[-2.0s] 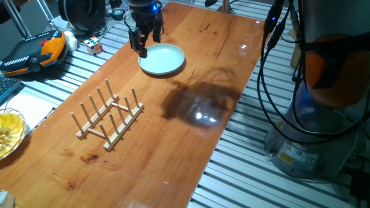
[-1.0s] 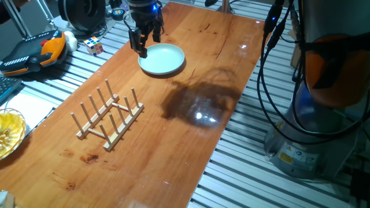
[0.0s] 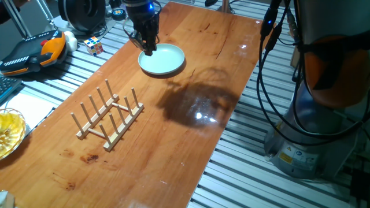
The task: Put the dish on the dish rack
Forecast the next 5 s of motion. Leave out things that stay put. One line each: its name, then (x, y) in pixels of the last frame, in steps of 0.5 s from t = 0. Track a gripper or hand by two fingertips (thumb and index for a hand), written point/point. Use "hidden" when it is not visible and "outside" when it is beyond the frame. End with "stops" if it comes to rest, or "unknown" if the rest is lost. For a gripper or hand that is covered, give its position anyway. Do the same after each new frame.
human hand: outside outside (25, 5)/(31, 2) (27, 5)/(33, 2) (29, 7)/(36, 3) (31, 7)/(38, 3) (32, 7)/(39, 4) (32, 9)/(40, 6) (31, 7)/(38, 4) (25, 4)/(31, 1) outside
gripper: (149, 54)/(153, 50) (149, 53)/(149, 53) (147, 55)/(147, 55) (147, 56)/(147, 56) (150, 59)/(150, 59) stops

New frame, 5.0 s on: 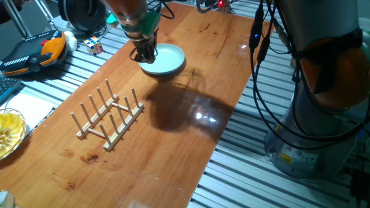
gripper: (151, 60)/(151, 60) (152, 60)/(152, 60) (152, 62)/(152, 62) (147, 70)/(152, 61) (147, 73)/(152, 64) (147, 76)/(152, 67) (148, 76)/(152, 68) (149, 75)/(154, 67) (150, 75)/(154, 68) (151, 73)/(153, 70) (152, 71)/(152, 70)

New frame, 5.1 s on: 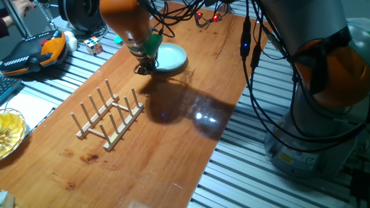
light green dish: (164, 57) (162, 54) (160, 51) (158, 51) (157, 52) (157, 52) (158, 50) (158, 52) (153, 54) (143, 55) (139, 64)
human hand: (27, 10)/(34, 8) (23, 5)/(29, 2) outside outside outside outside outside (23, 12)/(29, 6) (23, 10)/(29, 5) outside outside
gripper: (152, 70)/(152, 70) (150, 65)/(150, 64) (145, 61)/(146, 61) (143, 59)/(143, 58) (143, 58)/(143, 58) (144, 58)/(144, 57) (144, 57)/(145, 57) (144, 57)/(144, 57) (138, 57)/(138, 56) (126, 57)/(126, 57) (120, 65)/(120, 65)

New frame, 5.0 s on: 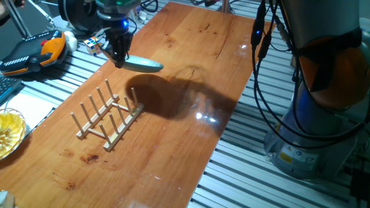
light green dish: (139, 64) (138, 65) (136, 66) (131, 66) (123, 66) (119, 66) (119, 65) (120, 65) (121, 64) stops
human hand: outside outside (25, 11)/(32, 4) (21, 9)/(27, 2) (18, 6)/(25, 2) (17, 6)/(24, 2) (16, 5)/(23, 2) (16, 5)/(23, 2) (19, 7)/(25, 2) (22, 10)/(29, 3) (24, 10)/(31, 5)
gripper: (120, 65)/(120, 65) (120, 65)/(120, 65) (119, 65)/(119, 65) (111, 65)/(111, 65) (102, 65)/(102, 64) (97, 64)/(98, 64) (97, 61)/(97, 61) (97, 60)/(97, 60) (100, 58)/(100, 58) stops

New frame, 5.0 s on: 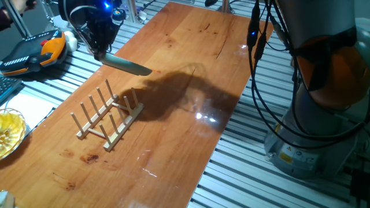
light green dish: (124, 64) (113, 62) (108, 57) (104, 54) (102, 56) (101, 63) (101, 68) (102, 71) (103, 74) (104, 75) (106, 75)
human hand: (24, 10)/(31, 5) (14, 4)/(20, 1) outside outside outside outside outside (17, 5)/(24, 2) stops
gripper: (100, 58)/(101, 58) (89, 55)/(90, 55) (86, 48)/(87, 48) (86, 45)/(86, 45) (83, 47)/(84, 47) (80, 54)/(81, 54) (80, 58)/(80, 58) (80, 60)/(80, 60) (81, 62)/(82, 62) (83, 62)/(83, 62) (85, 62)/(86, 62)

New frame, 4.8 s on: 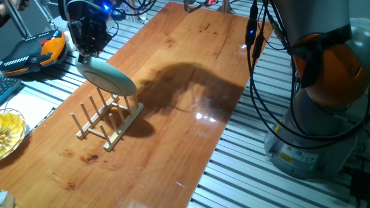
gripper: (84, 62)/(85, 62) (86, 61)/(86, 61) (86, 61)/(87, 61) (87, 61)/(87, 61) (87, 62)/(88, 62) (87, 60)/(88, 60) (88, 59)/(88, 59) (89, 60)/(89, 60) (90, 61)/(91, 61) (89, 62)/(91, 63) (88, 61)/(95, 63)

